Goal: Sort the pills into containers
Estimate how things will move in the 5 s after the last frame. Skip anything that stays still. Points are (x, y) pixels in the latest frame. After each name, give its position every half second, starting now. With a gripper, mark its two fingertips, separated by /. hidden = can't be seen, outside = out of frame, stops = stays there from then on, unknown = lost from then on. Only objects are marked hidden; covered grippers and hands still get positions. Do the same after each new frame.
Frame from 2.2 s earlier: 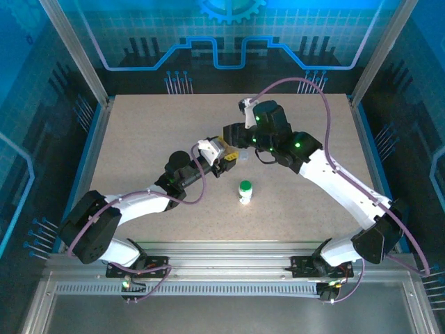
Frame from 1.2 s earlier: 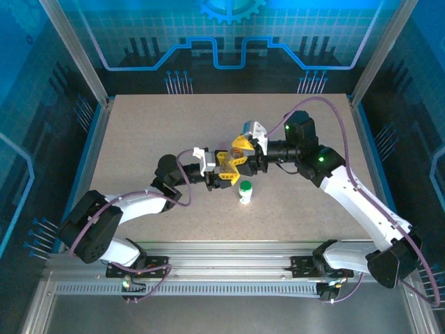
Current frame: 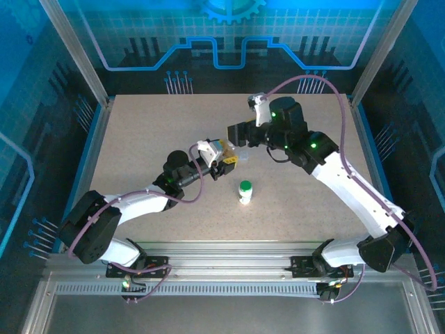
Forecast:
clear pill bottle: (227, 150) (226, 149) (227, 150) (229, 157) (229, 160) (229, 156) (224, 149) (220, 147) (221, 147) (224, 154) (228, 163)
gold bottle cap: (234, 142) (233, 141) (233, 143) (236, 148) (235, 152) (234, 148) (230, 140) (226, 138) (226, 139) (230, 145) (240, 147)
robot's left gripper: (229, 145)/(237, 156) (227, 144)/(236, 155) (228, 145)/(236, 155) (233, 156)/(237, 169) (235, 160)/(237, 174) (232, 154)/(237, 167) (225, 146)/(232, 157) (222, 143)/(231, 154) (222, 143)/(230, 154) (226, 150)/(233, 162) (235, 164)/(237, 178)
robot's right gripper: (229, 129)/(246, 124) (226, 135)/(241, 132) (225, 136)/(234, 134) (226, 153)/(229, 145) (227, 165)/(232, 142) (235, 163)/(245, 136) (226, 126)/(245, 118) (218, 134)/(237, 129) (218, 136)/(230, 133) (221, 145)/(228, 140) (231, 157)/(232, 146)

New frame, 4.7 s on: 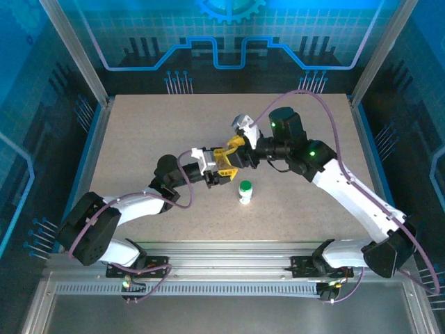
clear pill bottle: (226, 158) (230, 167) (222, 152) (214, 158) (210, 157) (211, 155) (212, 155) (212, 154) stops
gold bottle cap: (233, 148) (244, 145) (265, 141) (265, 154) (269, 164) stops
robot's left gripper: (232, 156)/(236, 169) (236, 166)/(237, 180) (223, 152)/(230, 163) (209, 163)/(218, 172) (205, 161)/(213, 170) (207, 160)/(213, 169) (205, 161)/(211, 170) (203, 157)/(207, 167) (204, 157)/(208, 167) (203, 155)/(206, 166) (205, 152)/(206, 163)
robot's right gripper: (224, 154)/(229, 146) (233, 155)/(234, 143) (254, 141)/(262, 134) (258, 155)/(265, 150) (261, 164)/(268, 160) stops

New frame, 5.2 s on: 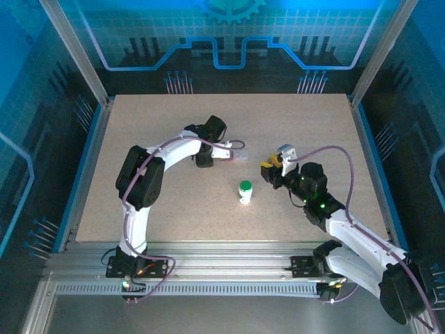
clear pill bottle: (215, 151) (216, 150) (217, 150) (216, 150) (215, 150) (213, 149) (211, 143) (216, 147) (227, 167) (233, 177) (232, 182)
gold bottle cap: (270, 162) (270, 162) (270, 162) (270, 162) (270, 162) (268, 163) (268, 163) (266, 148) (256, 159) (247, 167) (243, 174)
robot's left gripper: (204, 152)/(205, 163) (204, 150)/(204, 161) (206, 146)/(204, 158) (207, 145)/(205, 156) (207, 146)/(206, 158) (203, 148)/(204, 160) (204, 142)/(213, 152) (217, 146)/(225, 157) (234, 169)/(238, 184) (238, 174)/(241, 189) (239, 178)/(241, 193)
robot's right gripper: (262, 162)/(270, 157) (262, 162)/(270, 157) (262, 162)/(269, 157) (261, 162)/(269, 158) (261, 162)/(269, 158) (260, 163)/(268, 159) (260, 163)/(267, 159) (254, 150)/(260, 143) (242, 169)/(244, 158) (237, 174)/(238, 161) (233, 181)/(233, 169)

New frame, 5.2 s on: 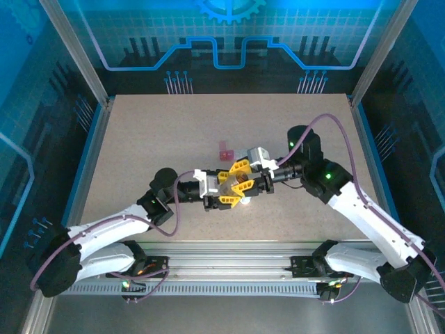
clear pill bottle: (232, 184) (233, 189) (232, 177) (232, 166) (233, 167) (233, 167) (231, 164) (230, 163) (230, 164) (230, 166) (232, 168)
gold bottle cap: (241, 177) (244, 184) (241, 168) (240, 159) (241, 160) (242, 160) (239, 157) (237, 155) (237, 156) (238, 157) (240, 160)
robot's left gripper: (239, 181)/(240, 198) (237, 187)/(237, 203) (236, 175)/(239, 190) (233, 162)/(239, 176) (235, 161)/(241, 175) (237, 161)/(243, 175) (233, 161)/(240, 174) (232, 160)/(237, 175) (234, 164)/(238, 178) stops
robot's right gripper: (233, 187)/(231, 174) (236, 194)/(233, 181) (231, 177)/(233, 166) (232, 155)/(239, 152) (232, 144)/(245, 143) (237, 143)/(253, 140) (244, 150)/(259, 137) (234, 169)/(243, 149) (234, 164)/(242, 146) (232, 161)/(241, 146) (228, 151)/(239, 142)

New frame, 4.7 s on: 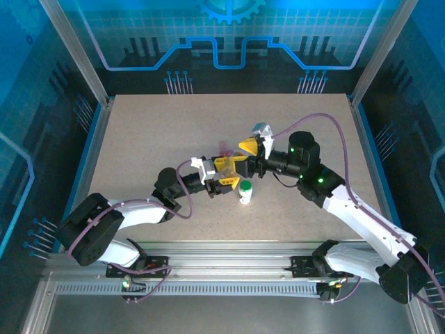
gold bottle cap: (238, 157) (241, 162) (243, 165) (243, 165) (242, 166) (242, 166) (243, 164) (243, 162) (241, 162) stops
robot's right gripper: (232, 158)/(240, 145) (228, 143)/(242, 136) (238, 144)/(252, 131) (237, 173)/(241, 157) (236, 176)/(237, 164) (235, 167)/(239, 159) (234, 156)/(243, 155) (238, 140)/(255, 140) (241, 150)/(252, 137) (237, 169)/(243, 153) (236, 163)/(243, 151)

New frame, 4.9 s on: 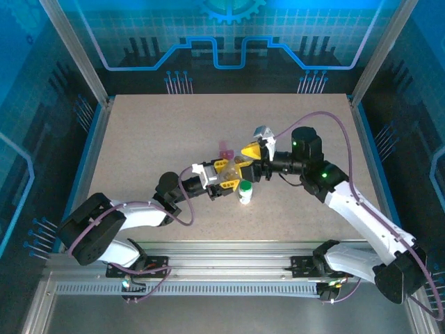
robot's right gripper: (236, 165)/(243, 152) (233, 157)/(243, 150) (231, 146)/(243, 140) (237, 159)/(245, 147) (236, 172)/(238, 161) (238, 178)/(240, 165) (237, 174)/(240, 165) (235, 168)/(244, 161) (230, 166)/(243, 160) (227, 168)/(239, 163) (225, 173)/(237, 167)

